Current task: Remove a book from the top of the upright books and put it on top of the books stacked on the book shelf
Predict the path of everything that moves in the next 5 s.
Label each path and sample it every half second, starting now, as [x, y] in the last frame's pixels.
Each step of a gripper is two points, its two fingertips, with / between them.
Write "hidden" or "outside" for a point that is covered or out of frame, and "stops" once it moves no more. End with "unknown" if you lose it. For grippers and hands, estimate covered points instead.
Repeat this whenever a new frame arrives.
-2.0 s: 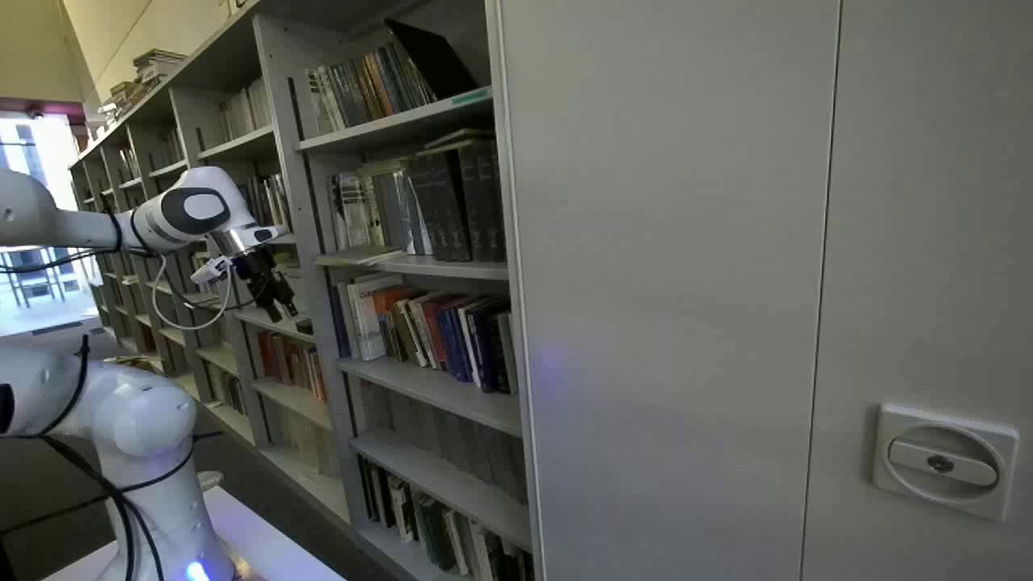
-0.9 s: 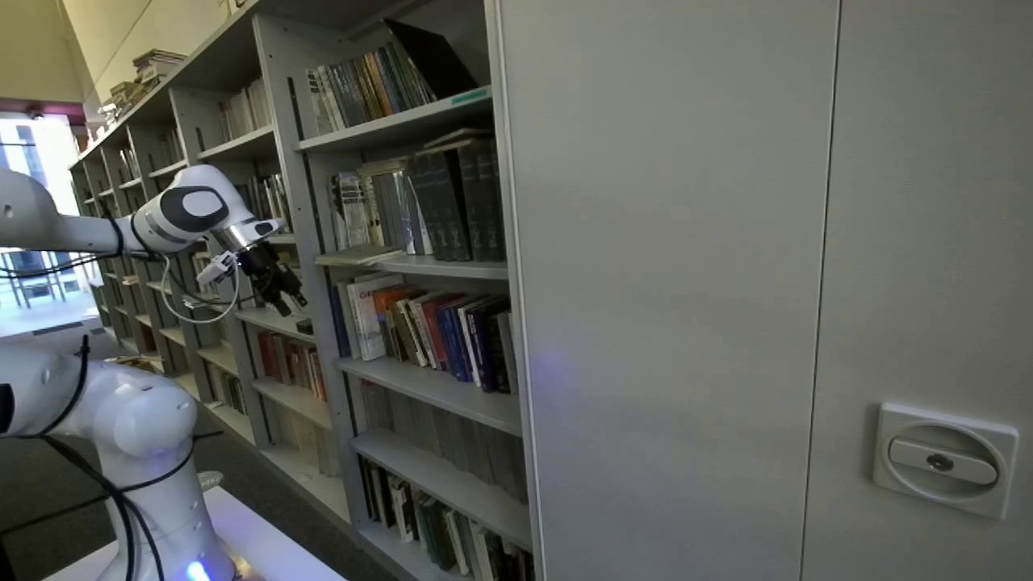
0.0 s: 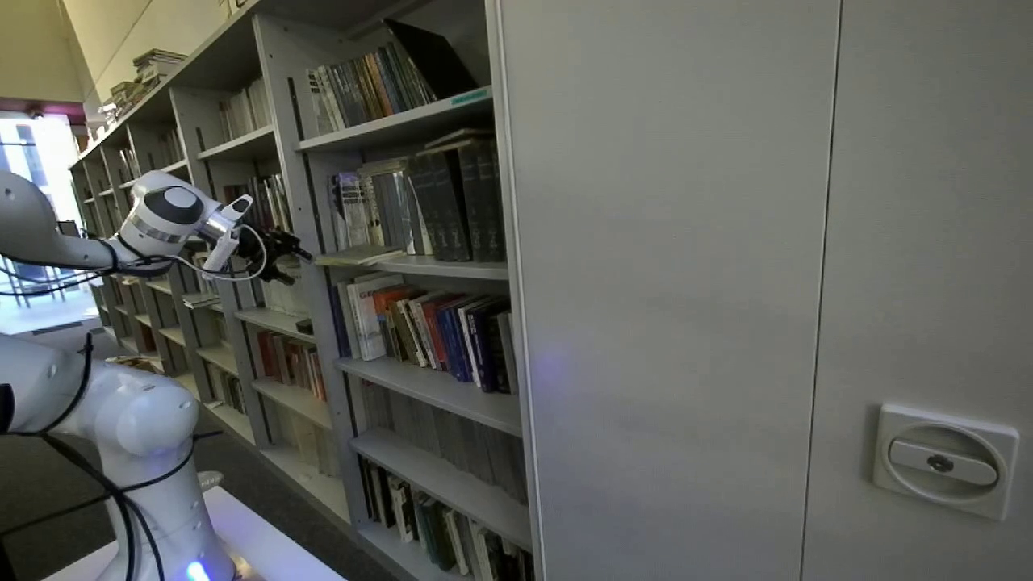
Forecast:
gripper: [312, 260]/[295, 280] [312, 256]/[295, 278] [277, 240]/[262, 267] [263, 238]/[250, 268] [264, 237]/[251, 268] [274, 213]/[273, 245] [279, 200]/[283, 231] [276, 204]/[281, 234] [294, 214]/[303, 243] [312, 232]/[320, 259] [319, 244]/[325, 267]

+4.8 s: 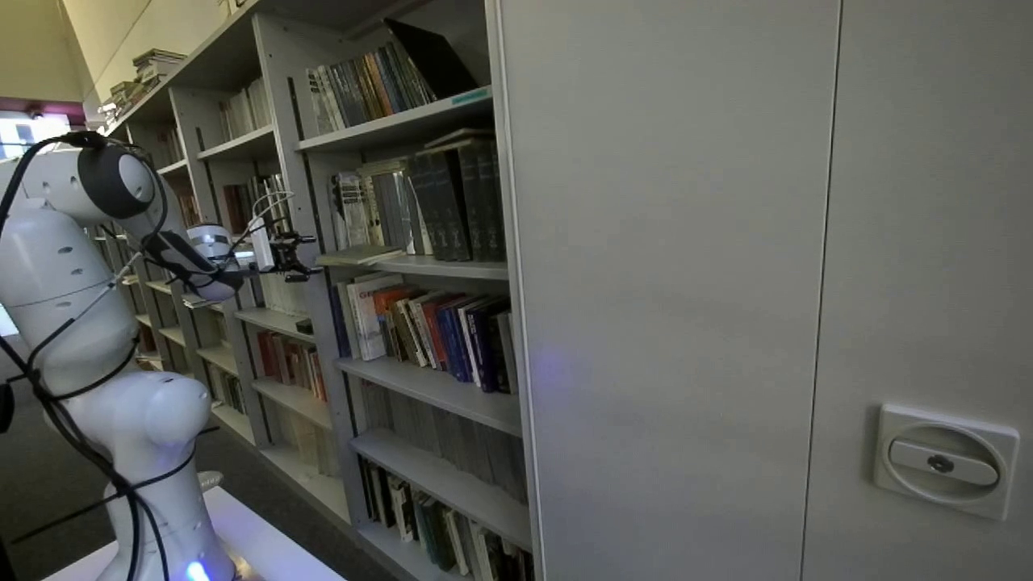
gripper: [316, 239]/[323, 266] [322, 250]/[326, 264] [319, 252]/[319, 252] [317, 245]/[318, 245] [322, 255]/[322, 255] stops

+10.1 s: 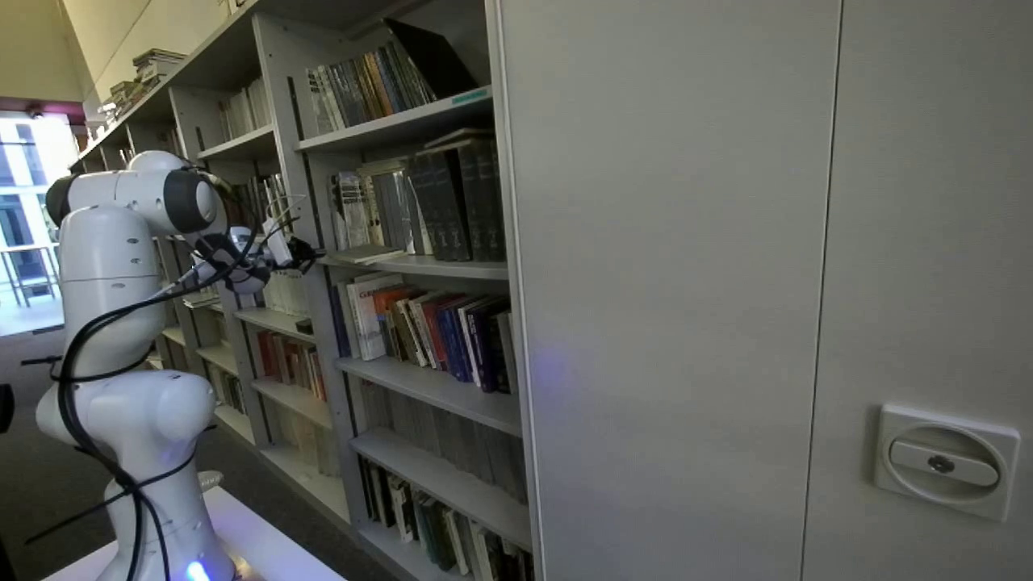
gripper: [325, 251]/[325, 251] [316, 249]/[316, 249] [318, 255]/[318, 256] [325, 256]/[325, 256] [328, 257]/[328, 257] [330, 260]/[330, 261] [330, 261]/[330, 261] [329, 253]/[329, 254] [329, 253]/[329, 253] [329, 254]/[329, 254] [348, 237]/[349, 237]

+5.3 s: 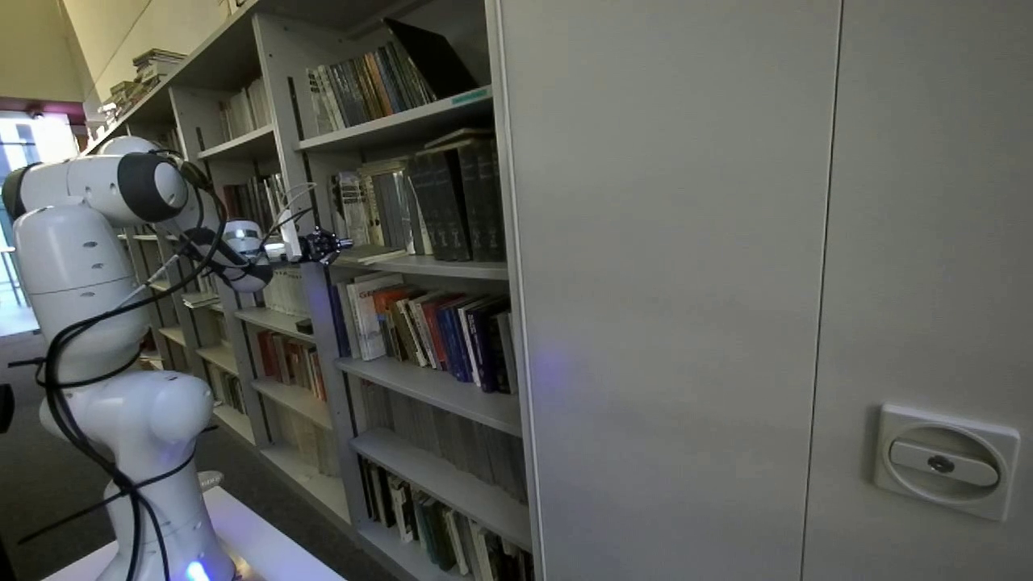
gripper: [353, 242]/[353, 242] [356, 261]/[356, 261] [354, 264]/[354, 264] [353, 262]/[353, 262] [352, 248]/[352, 248] [350, 247]/[351, 247] [332, 235]/[332, 235] [334, 251]/[334, 251] [341, 257]/[341, 257] [348, 255]/[348, 256] [349, 253]/[349, 253]

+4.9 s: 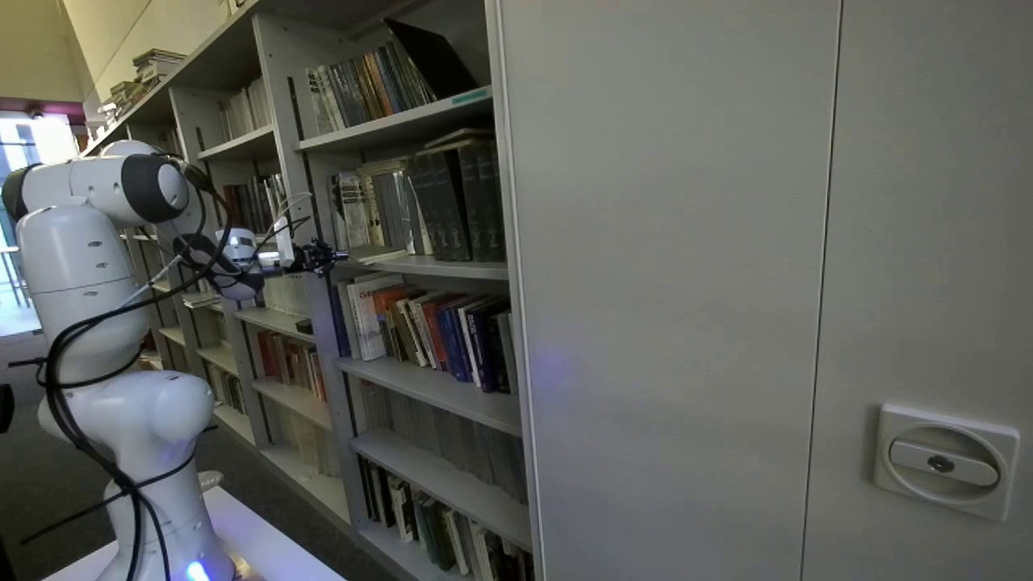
gripper: [349, 253]/[349, 254] [350, 254]/[350, 254] [351, 254]/[351, 255] [353, 253]/[353, 253] [332, 246]/[332, 246] [314, 200]/[314, 200] [334, 201]/[334, 201] [332, 200]/[332, 201] [331, 190]/[339, 206] [359, 163]/[371, 185] [388, 158]/[397, 175]

